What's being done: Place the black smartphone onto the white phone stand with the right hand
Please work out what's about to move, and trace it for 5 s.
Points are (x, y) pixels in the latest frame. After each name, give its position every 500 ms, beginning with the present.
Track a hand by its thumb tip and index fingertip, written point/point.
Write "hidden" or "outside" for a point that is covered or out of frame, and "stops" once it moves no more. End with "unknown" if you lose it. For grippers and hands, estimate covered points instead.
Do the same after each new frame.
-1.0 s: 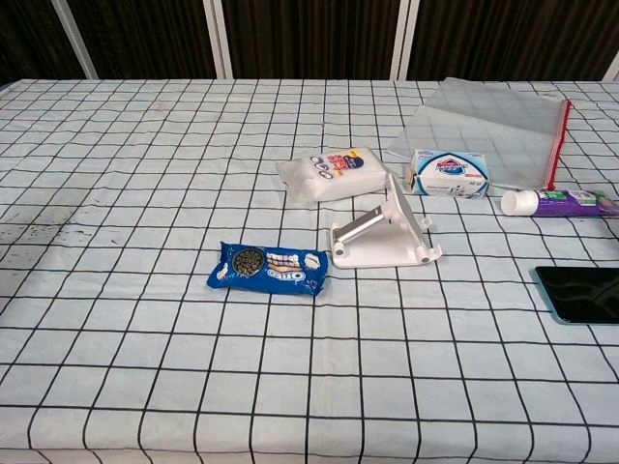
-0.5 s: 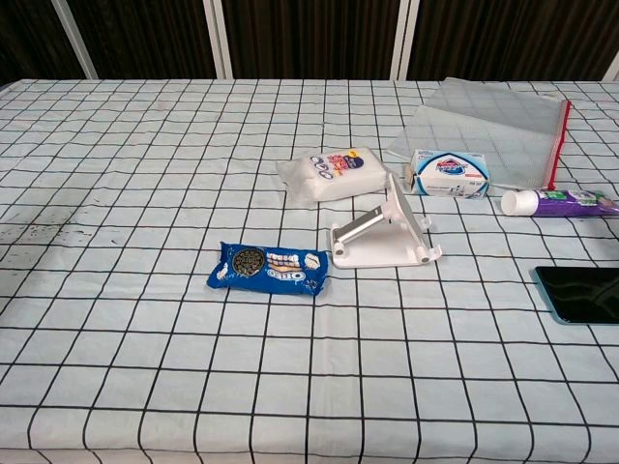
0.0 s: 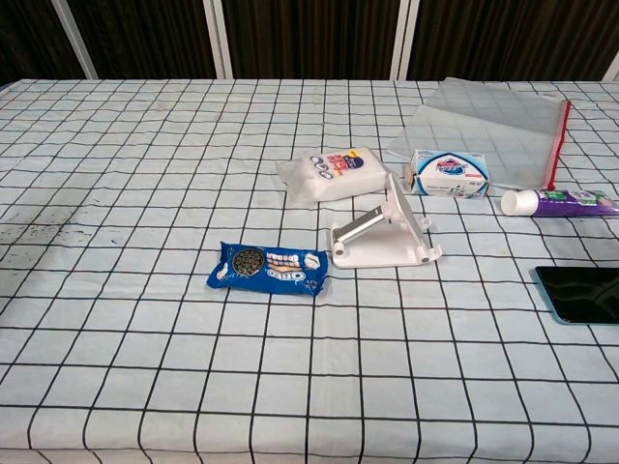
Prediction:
black smartphone with blue edges: (594, 295) (594, 295) (594, 295) (594, 294) (594, 293) (593, 292) (593, 291) (591, 278) (569, 222) (521, 161) (459, 140)
right robot hand: outside (592, 299)/(589, 221) (612, 296)/(574, 244) (606, 303)/(576, 251) (616, 313)/(583, 256) (617, 322)/(590, 264) (617, 322)/(588, 263) (613, 310)/(586, 250) (581, 255)/(557, 196) (520, 185)/(504, 136) (457, 158)/(451, 118)

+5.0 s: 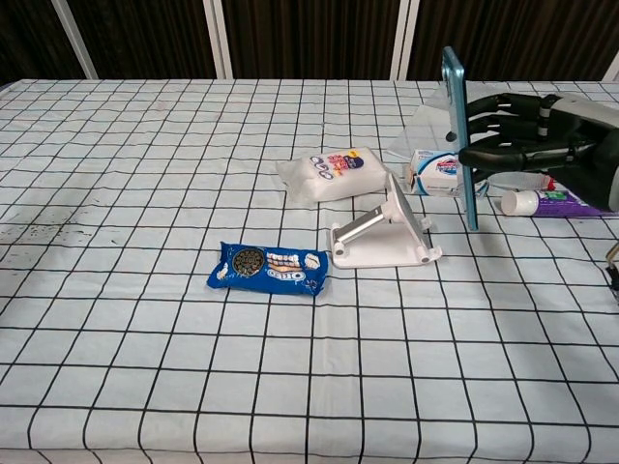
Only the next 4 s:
black smartphone with blue edges: (461, 138) (431, 157) (420, 163) (414, 168) (413, 173) (412, 180) (400, 186) stops
right robot hand: (459, 157)/(454, 116) (428, 173)/(424, 135) (416, 176)/(413, 141) (409, 180)/(407, 147) (407, 185)/(406, 151) (408, 195)/(408, 156) (408, 204)/(420, 143) (422, 226)/(435, 144) outside

